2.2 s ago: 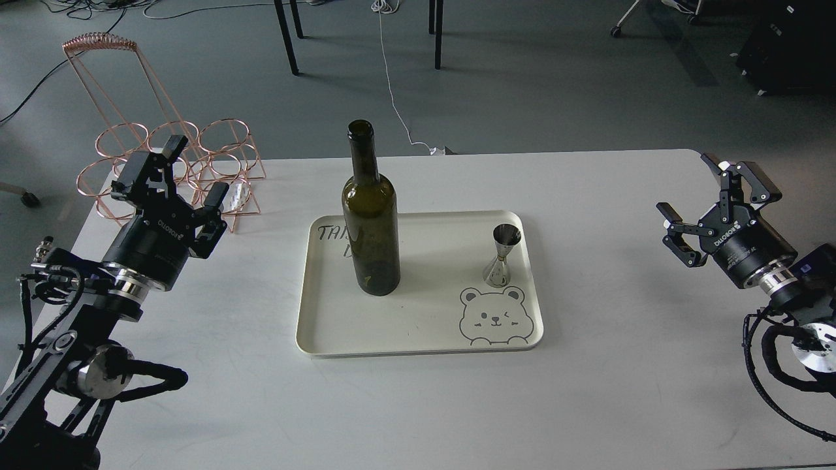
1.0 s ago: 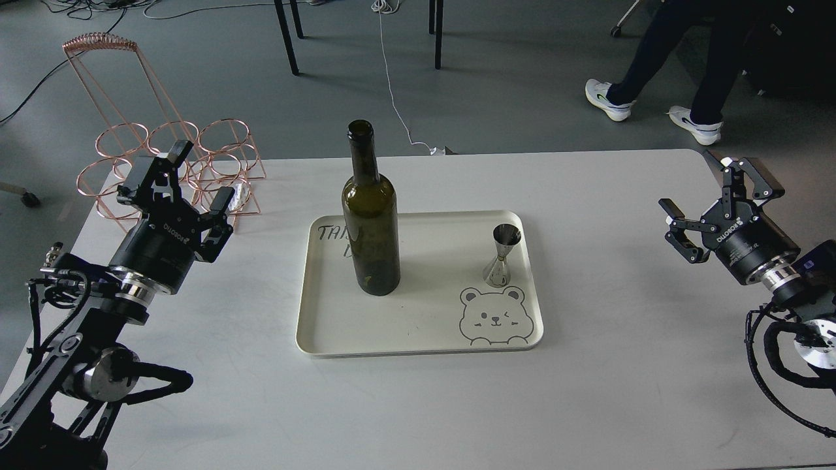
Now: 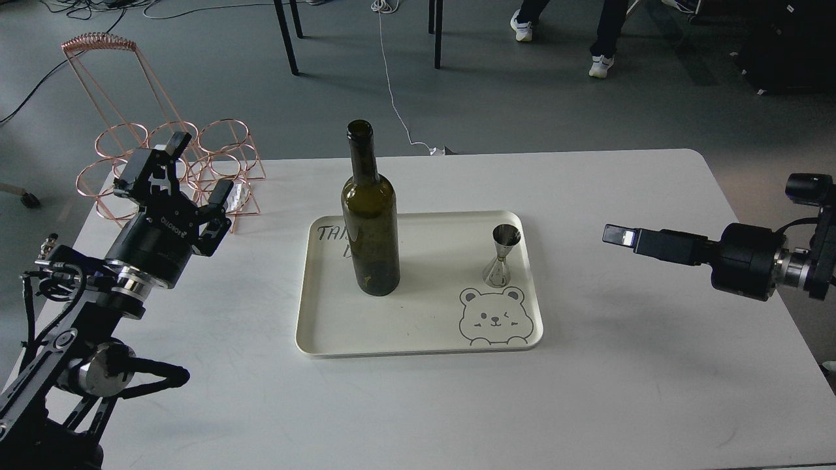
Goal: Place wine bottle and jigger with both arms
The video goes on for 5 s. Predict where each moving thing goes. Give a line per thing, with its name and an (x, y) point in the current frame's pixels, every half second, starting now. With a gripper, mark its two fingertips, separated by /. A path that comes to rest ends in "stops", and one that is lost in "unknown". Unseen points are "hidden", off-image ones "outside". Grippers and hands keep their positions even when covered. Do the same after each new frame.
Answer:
steel jigger: (502, 256) (502, 256) (502, 256) (501, 255) (546, 246) (633, 232) (660, 240) (652, 251) (646, 253) stops
robot's left gripper: (181, 132)/(225, 175) (179, 126)/(223, 170) (178, 124)/(222, 168) (175, 122)/(220, 166) (174, 120)/(219, 164) (174, 119)/(220, 163) (173, 116)/(218, 160) (172, 115)/(218, 160) (173, 115)/(219, 160) (173, 113)/(219, 158) (148, 89)/(197, 136)
robot's right gripper: (605, 238)/(633, 236) (524, 277)/(554, 239) (479, 271)/(508, 236) (482, 241)/(486, 237) (504, 200)/(507, 197) (641, 180)/(645, 179) (641, 206)/(646, 203) (633, 224)/(645, 220) (622, 233)/(663, 220) (649, 261)/(690, 243) (727, 191)/(758, 207)

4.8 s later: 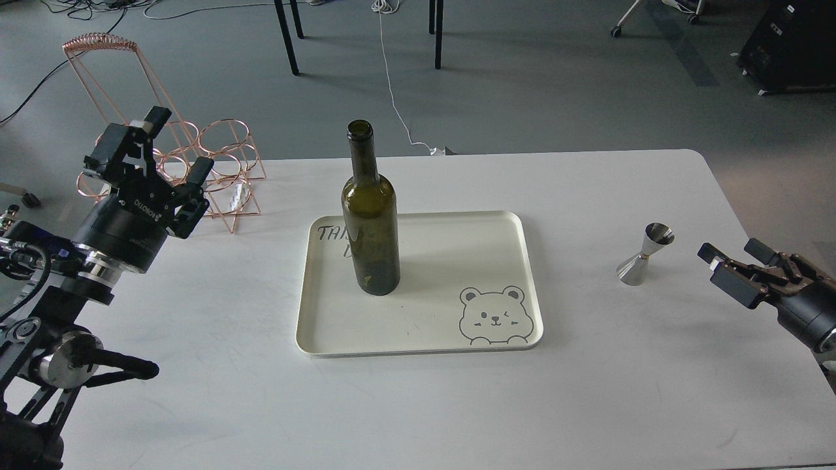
dark green wine bottle: (371, 218) (371, 218) (371, 218) (371, 218) (371, 218) (371, 219) (376, 219) (304, 80) (216, 63) (194, 79) (188, 75)
robot's left gripper: (159, 106)/(204, 152) (176, 73)/(211, 109) (307, 169)/(275, 145) (356, 172)/(317, 137) (390, 170)/(354, 137) (405, 151)/(393, 141) (399, 135)/(397, 132) outside outside outside outside
robot's right gripper: (703, 245)/(746, 240) (755, 93)/(738, 142) (735, 64)/(685, 118) (740, 70)/(691, 123) (741, 74)/(692, 127) (741, 72)/(693, 125) (737, 75)/(689, 127) (735, 77)/(687, 129) stops

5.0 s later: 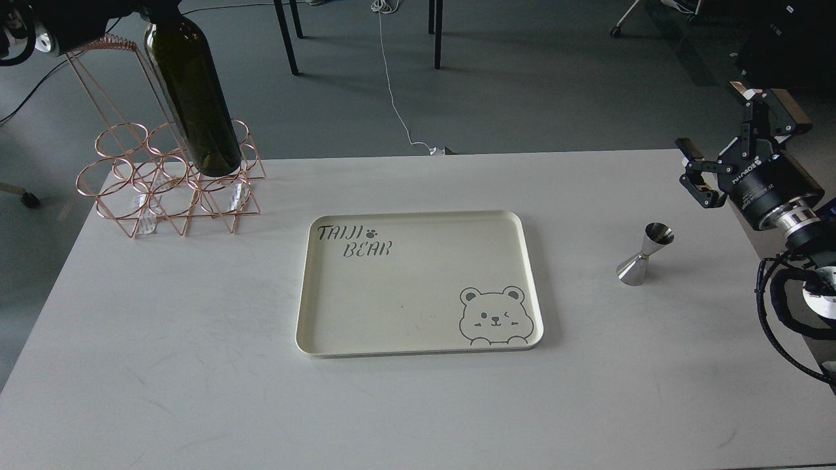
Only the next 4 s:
dark green wine bottle: (188, 74) (195, 85) (190, 88) (187, 91) (187, 99) (194, 117) (201, 136) (202, 150) (202, 150)
robot's left gripper: outside outside outside outside outside (186, 15)/(173, 11) (195, 42)/(181, 39) (204, 48)/(169, 40) outside

